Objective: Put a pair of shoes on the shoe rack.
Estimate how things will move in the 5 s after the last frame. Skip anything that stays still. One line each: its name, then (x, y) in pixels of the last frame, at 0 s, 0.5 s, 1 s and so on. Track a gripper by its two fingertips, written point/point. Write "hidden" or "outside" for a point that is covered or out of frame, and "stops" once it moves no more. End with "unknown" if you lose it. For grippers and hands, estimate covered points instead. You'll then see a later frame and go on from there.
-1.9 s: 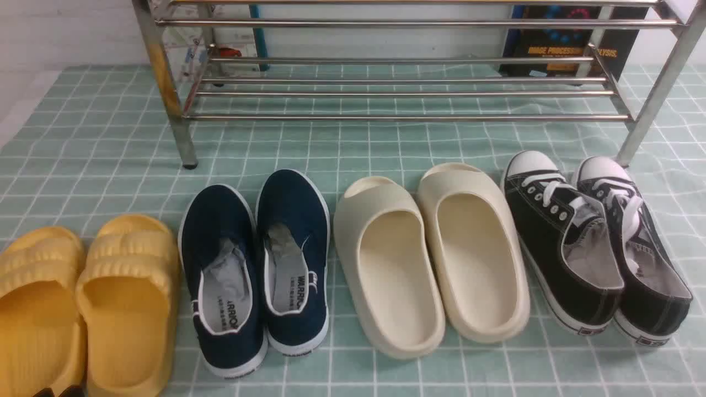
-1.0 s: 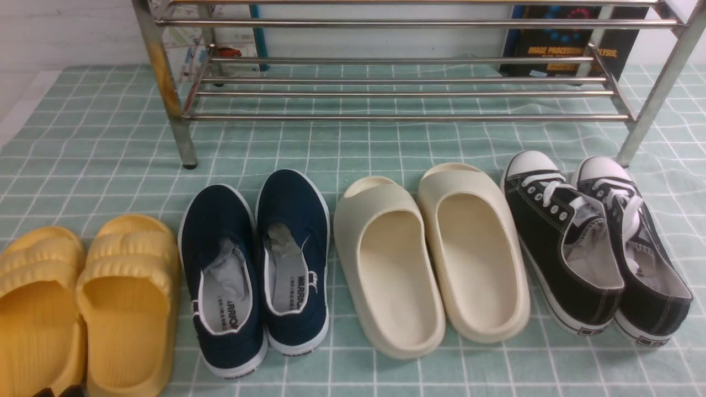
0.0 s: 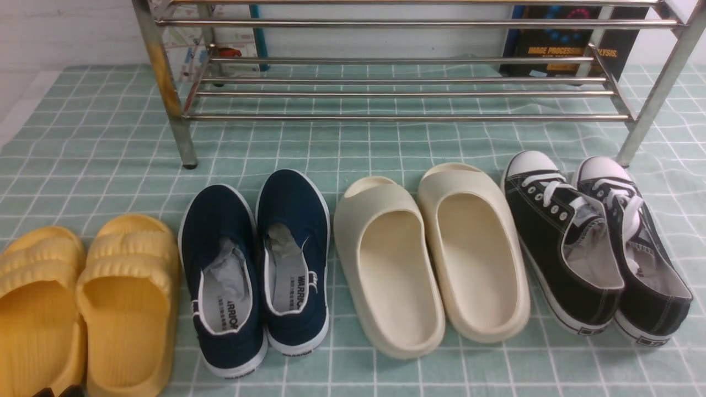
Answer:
black lace-up sneaker: (563, 243) (563, 243) (563, 243) (563, 243) (563, 243) (566, 243) (572, 206) (559, 151) (533, 101) (526, 85) (525, 85)
robot's right gripper: outside outside outside (622, 247)/(653, 241) (565, 268)/(596, 253) (546, 277)/(555, 274) (567, 242)/(568, 242) (538, 175)/(539, 175) (508, 118)/(510, 117) (511, 105)/(512, 105) (503, 92)/(512, 90)

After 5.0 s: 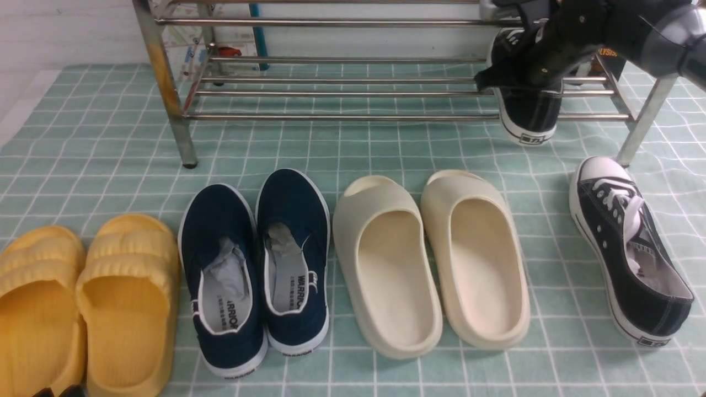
black lace-up sneaker: (630, 251) (630, 251) (630, 251) (630, 251) (637, 248) (647, 182) (637, 125) (606, 99) (591, 94) (594, 92) (598, 91)
robot's right gripper: (503, 92)/(512, 90) (518, 87)/(548, 76) (553, 83)/(584, 73) (628, 215)/(665, 206) (617, 281)/(634, 278) (667, 216)/(670, 215) (626, 153)/(629, 153) (591, 118)/(594, 117) (572, 109)/(574, 108) (568, 99)/(598, 90) (590, 97)/(617, 89)

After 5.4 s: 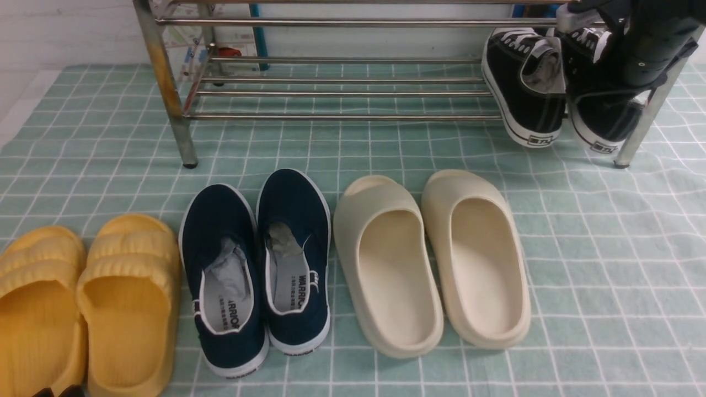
robot's right gripper: (593, 108)/(617, 98) (618, 100)/(620, 99) (592, 93)/(597, 92) (576, 93)/(618, 79) (666, 23)/(668, 23) outside outside outside outside outside outside

